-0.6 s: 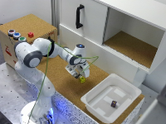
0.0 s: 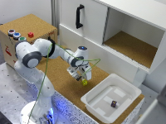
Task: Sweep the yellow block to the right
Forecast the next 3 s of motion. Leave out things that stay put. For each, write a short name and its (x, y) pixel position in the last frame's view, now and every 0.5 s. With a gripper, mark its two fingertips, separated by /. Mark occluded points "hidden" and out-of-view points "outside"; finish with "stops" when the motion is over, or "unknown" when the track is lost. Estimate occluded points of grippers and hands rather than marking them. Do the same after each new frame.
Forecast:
yellow block: (85, 82) (87, 84) (89, 87) stops
gripper: (84, 78)/(84, 78) (86, 80)/(86, 80) (88, 82)/(88, 82) (90, 81)/(90, 81) (88, 76)/(88, 76) (88, 76)/(86, 73) (89, 78)/(84, 72)

